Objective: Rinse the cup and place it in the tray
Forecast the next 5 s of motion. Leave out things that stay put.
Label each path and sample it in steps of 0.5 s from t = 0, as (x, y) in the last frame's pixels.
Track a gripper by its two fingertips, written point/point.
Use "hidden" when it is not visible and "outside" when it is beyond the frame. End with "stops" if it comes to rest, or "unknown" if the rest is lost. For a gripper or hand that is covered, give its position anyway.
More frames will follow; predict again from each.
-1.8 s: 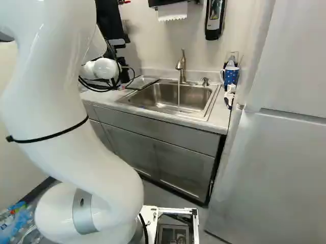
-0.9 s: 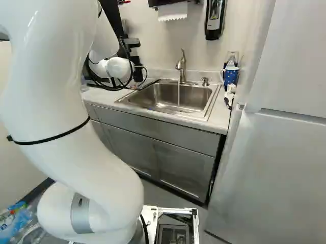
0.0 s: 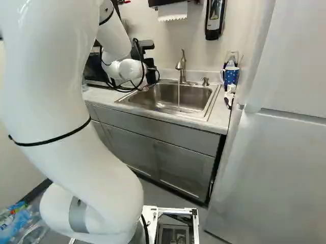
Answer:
dark plastic cup: (150, 71) (158, 77) (166, 82) (172, 84) (176, 87) stops
black robot gripper: (145, 67)/(155, 68) (153, 73)/(164, 74) (161, 78)/(171, 79) (167, 80)/(178, 81) (171, 83)/(182, 84) stops

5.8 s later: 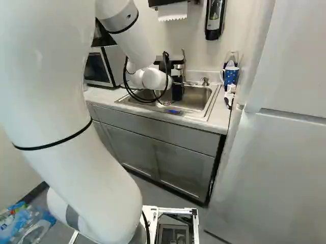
dark plastic cup: (177, 88) (177, 88) (177, 88) (177, 88) (177, 88) (177, 88) (177, 88) (174, 87) (168, 82) (160, 77) (157, 71)
black robot gripper: (172, 83)/(182, 84) (172, 83)/(182, 84) (172, 83)/(182, 84) (172, 83)/(182, 84) (172, 83)/(182, 84) (172, 83)/(182, 84) (172, 83)/(182, 84) (169, 82)/(180, 83) (163, 78)/(174, 79) (155, 72)/(166, 73) (152, 66)/(164, 67)

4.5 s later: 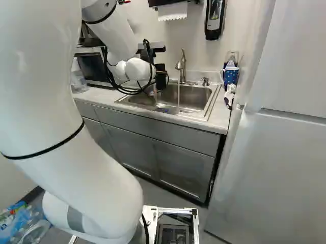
dark plastic cup: (160, 77) (157, 71) (157, 66) (157, 64) (156, 62) (156, 62) (156, 61) (155, 61) (155, 60) stops
black robot gripper: (155, 72)/(166, 73) (152, 66)/(164, 67) (151, 60)/(163, 61) (151, 58)/(163, 59) (151, 56)/(163, 57) (151, 55)/(163, 58) (152, 55)/(163, 59) (153, 54)/(163, 60) (155, 52)/(162, 60) (157, 51)/(162, 61) (159, 50)/(161, 62)

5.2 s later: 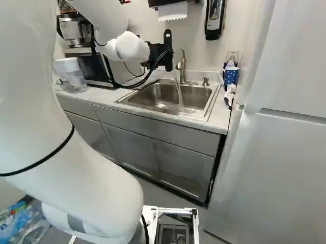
black robot gripper: (160, 50)/(160, 62) (162, 51)/(159, 62) (162, 51)/(158, 62) (162, 51)/(159, 62) (160, 50)/(160, 62) (158, 51)/(161, 62) (155, 52)/(162, 61) (153, 53)/(163, 60) (152, 54)/(163, 59) stops

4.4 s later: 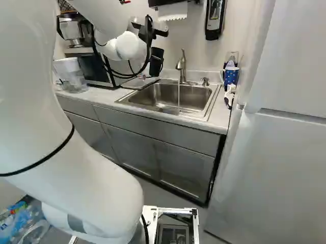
dark plastic cup: (156, 62) (156, 62) (153, 62) (148, 62) (143, 62) (140, 65) (139, 70) (139, 73) stops
black robot gripper: (151, 56)/(163, 58) (151, 56)/(163, 57) (148, 56)/(159, 57) (143, 56)/(154, 57) (138, 57)/(149, 57) (135, 61)/(145, 61) (134, 66)/(144, 66) (133, 69)/(146, 69) (129, 70)/(150, 71) (129, 67)/(150, 67) (128, 62)/(149, 63)

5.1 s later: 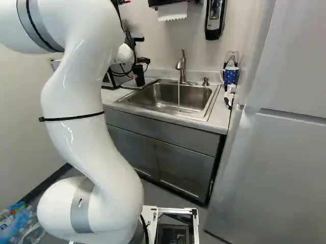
black robot gripper: (128, 61)/(149, 62) (131, 55)/(153, 56) (137, 49)/(159, 50) (144, 45)/(166, 46) (152, 40)/(174, 42) (159, 39)/(181, 41) (164, 39)/(185, 41) (166, 40)/(186, 42) (166, 42)/(186, 43) (167, 43)/(186, 45) (166, 44)/(185, 46)

